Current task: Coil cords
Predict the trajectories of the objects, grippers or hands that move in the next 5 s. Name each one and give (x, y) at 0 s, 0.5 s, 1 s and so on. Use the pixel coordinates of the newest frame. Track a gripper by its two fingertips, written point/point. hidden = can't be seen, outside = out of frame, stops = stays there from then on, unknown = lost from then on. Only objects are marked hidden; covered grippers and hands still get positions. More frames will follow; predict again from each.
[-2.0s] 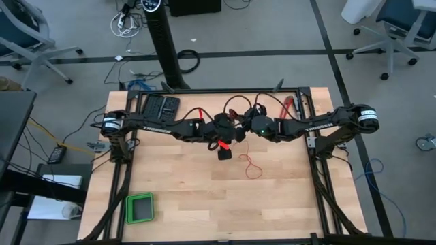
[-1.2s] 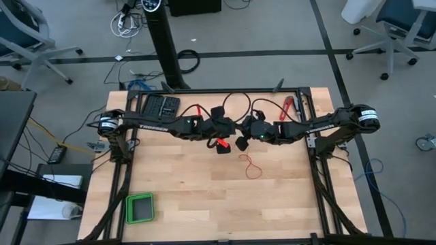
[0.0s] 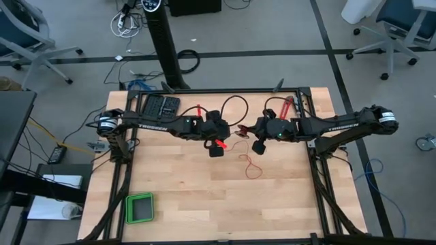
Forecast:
spool of red wire: (242, 131) (242, 131) (241, 132) (240, 133) (240, 130) (245, 126) (246, 127) (238, 132) (229, 120) (224, 109) (221, 112)
robot's left gripper: (225, 130)/(226, 138) (220, 127)/(221, 134) (222, 130)/(222, 131) (221, 131)/(221, 131) (223, 130)/(223, 130) (228, 133)/(228, 133) (223, 132)/(223, 132) (218, 132)/(218, 132) (220, 131)/(220, 131) (220, 130)/(220, 130) (224, 127)/(224, 127)
robot's right gripper: (248, 129)/(248, 129) (248, 129)/(248, 129) (248, 129)/(248, 129) (246, 132)/(246, 132) (246, 126)/(246, 126) (252, 122)/(252, 122) (253, 125)/(253, 125) (243, 131)/(243, 131) (236, 118)/(236, 118) (229, 109)/(229, 109) (228, 112)/(228, 112)

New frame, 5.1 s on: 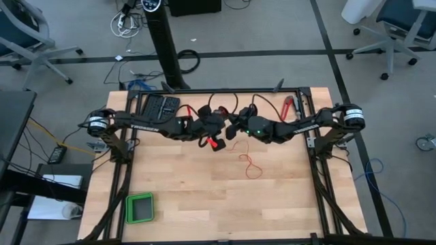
spool of red wire: (221, 113) (221, 116) (219, 118) (219, 119) (226, 125) (233, 131) (240, 133) (241, 129) (241, 128) (241, 128) (238, 123)
robot's left gripper: (225, 125)/(225, 125) (225, 125)/(225, 125) (228, 136)/(228, 136) (229, 125)/(229, 126) (223, 124)/(223, 124) (224, 128)/(224, 128) (224, 135)/(224, 142) (227, 132)/(228, 140) (220, 136)/(221, 144) (218, 137)/(218, 140) (220, 136)/(220, 136)
robot's right gripper: (227, 114)/(227, 114) (227, 118)/(227, 118) (225, 119)/(225, 119) (227, 121)/(227, 121) (233, 123)/(233, 123) (239, 131)/(239, 131) (244, 132)/(244, 132) (247, 126)/(247, 126) stops

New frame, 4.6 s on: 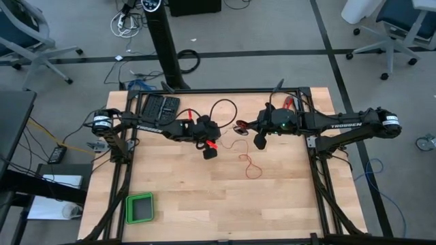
spool of red wire: (241, 128) (238, 122) (230, 114) (226, 115) (224, 121) (228, 128) (232, 131) (236, 133) (237, 135) stops
robot's left gripper: (218, 138)/(218, 139) (220, 134)/(220, 134) (226, 134)/(226, 134) (231, 140)/(231, 140) (229, 129)/(229, 129) (219, 125)/(219, 125) (222, 129)/(222, 129) (229, 133)/(229, 134) (225, 133)/(226, 140) (232, 128)/(234, 136) (234, 132)/(235, 138)
robot's right gripper: (247, 125)/(247, 125) (244, 122)/(244, 122) (235, 112)/(235, 112) (232, 116)/(232, 116) (230, 122)/(230, 122) (234, 128)/(234, 128) (241, 127)/(241, 127) (241, 129)/(241, 129) (246, 132)/(246, 132) (244, 135)/(244, 135) (240, 136)/(240, 136)

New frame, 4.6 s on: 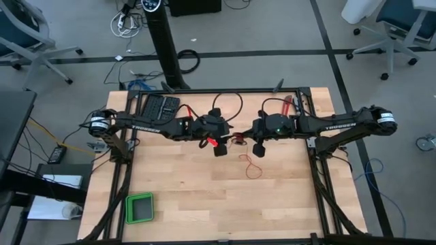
spool of red wire: (238, 139) (237, 136) (236, 133) (236, 131) (240, 128) (243, 124) (237, 125) (228, 126) (228, 120) (232, 116) (235, 111)
robot's left gripper: (233, 128)/(235, 136) (235, 135)/(235, 136) (232, 131)/(232, 131) (232, 128)/(232, 128) (237, 123)/(237, 123) (239, 121)/(239, 121) (233, 123)/(233, 123) (222, 124)/(222, 124) (221, 119)/(221, 119) (225, 115)/(225, 115) (230, 110)/(230, 110)
robot's right gripper: (243, 135)/(243, 135) (240, 136)/(240, 136) (244, 132)/(245, 129) (246, 138)/(246, 135) (234, 140)/(234, 137) (231, 138)/(232, 136) (240, 137)/(240, 137) (246, 125)/(246, 125) (232, 124)/(232, 123) (226, 126)/(227, 124) (229, 127)/(230, 125)

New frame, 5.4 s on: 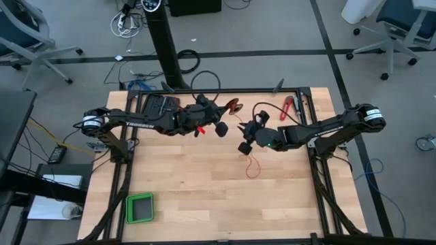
spool of red wire: (234, 106) (234, 108) (235, 111) (235, 113) (235, 113) stops
robot's left gripper: (228, 108)/(228, 108) (228, 109)/(228, 109) (229, 112)/(229, 112) (229, 113)/(229, 113) (229, 113)/(229, 113) (229, 113)/(229, 113) (229, 113)/(229, 113) (229, 113)/(229, 113) (229, 113)/(229, 113) (226, 118)/(226, 118) (225, 116)/(225, 116)
robot's right gripper: (238, 126)/(240, 124) (239, 132)/(240, 130) (244, 129)/(245, 126) (241, 132)/(244, 125) (242, 134)/(246, 129) (242, 135)/(245, 130) (242, 136)/(245, 131) (238, 137)/(239, 134) (236, 133)/(236, 133) (239, 126)/(239, 126) (226, 130)/(226, 130)

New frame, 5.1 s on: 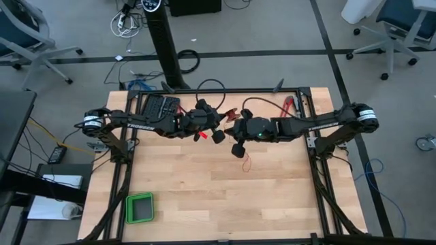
thin red wire: (244, 145) (245, 147) (248, 148) (252, 148) (257, 139) (253, 138) (248, 136) (243, 135) stops
robot's right gripper: (225, 131)/(225, 131) (228, 125)/(228, 125) (239, 127)/(239, 127) (257, 123)/(257, 123) (261, 112)/(261, 112) (246, 110)/(246, 110) (231, 117)/(233, 114) (235, 130)/(236, 127) (234, 140)/(235, 137) (229, 142)/(230, 138) (229, 138)/(229, 137)

